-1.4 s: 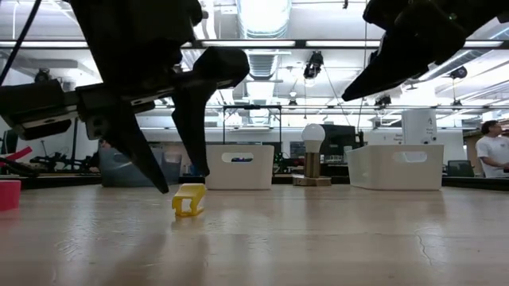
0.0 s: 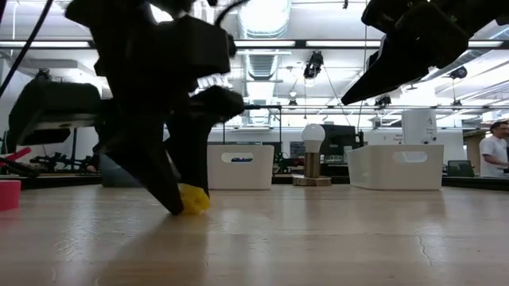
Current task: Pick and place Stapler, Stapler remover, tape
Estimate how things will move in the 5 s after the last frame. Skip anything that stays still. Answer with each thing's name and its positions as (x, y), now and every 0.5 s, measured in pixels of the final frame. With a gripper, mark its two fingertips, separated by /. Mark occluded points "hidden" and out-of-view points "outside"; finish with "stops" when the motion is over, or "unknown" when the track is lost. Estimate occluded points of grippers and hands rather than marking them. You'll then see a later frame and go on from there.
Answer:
yellow stapler: (189, 199) (186, 161) (183, 123) hidden hidden hidden (139, 178) stops
robot's left gripper: (195, 205)/(172, 215) (192, 208)/(174, 214) (190, 153)/(183, 160) (168, 93)/(170, 98) (151, 144)/(155, 146) (149, 155)/(153, 156) (144, 154)/(153, 157) (148, 130)/(156, 126) (91, 123)/(81, 112) (29, 171)/(8, 170) (8, 197)/outside

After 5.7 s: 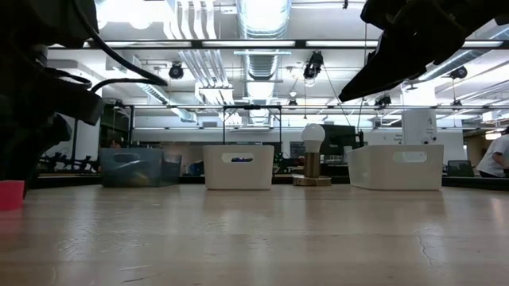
red tape roll: (10, 195) (72, 180) (160, 121) (229, 69) (252, 94) (251, 131) (243, 157) hidden hidden hidden hidden
robot's left gripper: (15, 200)/outside (85, 186)/(83, 187) (173, 128)/(171, 128) (235, 67)/(236, 65) (249, 83)/(251, 82) (247, 148)/(249, 148) (243, 164)/(245, 164) (240, 168)/(247, 167) (237, 119)/(244, 113) (165, 80)/(163, 64) outside
robot's right gripper: (344, 96)/(340, 100) (343, 95)/(340, 100) (343, 95)/(340, 100) (344, 96)/(340, 100) (345, 100)/(341, 103) (348, 109)/(344, 110) (347, 109)/(343, 111) (347, 109)/(343, 112) (347, 110)/(344, 112) (347, 110)/(344, 113) (344, 105)/(341, 109)

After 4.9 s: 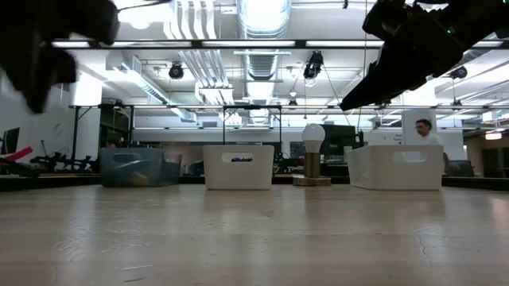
teal staple remover: hidden hidden hidden hidden hidden (68, 164) (162, 71) (252, 6) (285, 4) (288, 6) (289, 8)
robot's left gripper: (33, 112)/(17, 93) outside outside outside outside outside (180, 61)/(180, 61) (256, 11)/(256, 11) (268, 0)/(268, 0) (269, 5)/(269, 5) (269, 8)/(269, 8)
robot's right gripper: (344, 105)/(341, 109) (344, 105)/(341, 109) (344, 105)/(341, 109) (344, 106)/(341, 109) (344, 106)/(342, 110) (344, 106)/(341, 110) (334, 60)/(327, 78) (319, 8)/(306, 40) outside/(297, 29) outside/(293, 18) outside/(288, 21)

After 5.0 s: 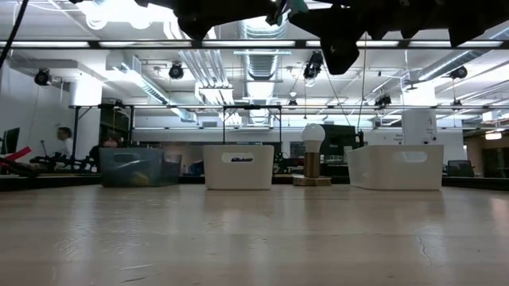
teal staple remover: (289, 8) (288, 8) (288, 9) (308, 31) (343, 66) (370, 94) hidden hidden hidden hidden hidden
robot's left gripper: (269, 8)/(269, 8) (269, 8)/(269, 8) (269, 9)/(269, 7) (266, 16)/(271, 1) (265, 17)/outside (264, 18)/outside (263, 21)/outside (263, 23)/(271, 2) (263, 36)/(271, 19) (281, 71)/(281, 71) (233, 76)/(233, 75)
robot's right gripper: outside/(288, 21) (294, 7)/(290, 17) (292, 13)/(292, 13) (290, 23)/(290, 23) (306, 72)/(306, 72) (374, 106)/(374, 106) (383, 151)/(383, 151) (391, 164)/(392, 164) (380, 150)/(387, 150) (335, 93)/(335, 93) (345, 71)/(345, 71)

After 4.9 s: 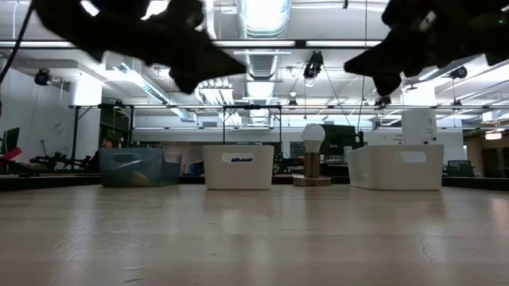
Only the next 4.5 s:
robot's left gripper: (246, 69)/(246, 69) (182, 79)/(182, 78) (155, 93)/(155, 93) (143, 85)/(143, 84) (139, 77)/(138, 76) (139, 86)/(138, 86) stops
robot's right gripper: (340, 72)/(340, 72) (379, 68)/(379, 68) (401, 74)/(400, 74) (421, 59)/(421, 59) (436, 65)/(436, 65) (425, 78)/(425, 78) stops

